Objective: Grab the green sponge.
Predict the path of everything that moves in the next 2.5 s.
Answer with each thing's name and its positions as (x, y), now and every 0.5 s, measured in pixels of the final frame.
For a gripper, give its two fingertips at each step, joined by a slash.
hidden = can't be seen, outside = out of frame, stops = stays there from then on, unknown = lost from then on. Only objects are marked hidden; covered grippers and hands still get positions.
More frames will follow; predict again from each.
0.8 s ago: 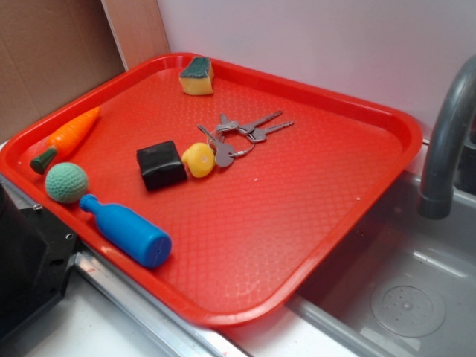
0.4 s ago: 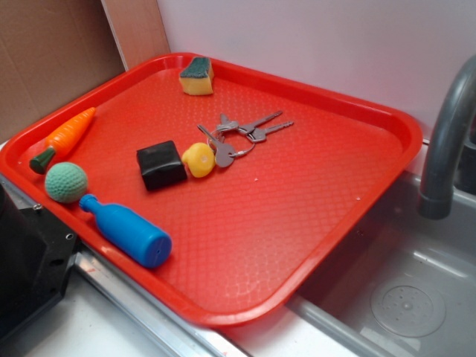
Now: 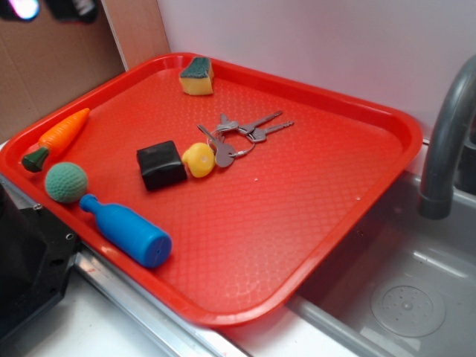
green and yellow sponge: (197, 76) (197, 76) (197, 76) (194, 77) (182, 76) (125, 49)
orange toy carrot: (59, 138) (69, 137) stops
robot's right gripper: (46, 19)/(94, 21) (119, 38)/(164, 37) (152, 57)/(193, 59) (181, 75)/(221, 77) (177, 77)/(207, 81) (123, 49)/(156, 56)

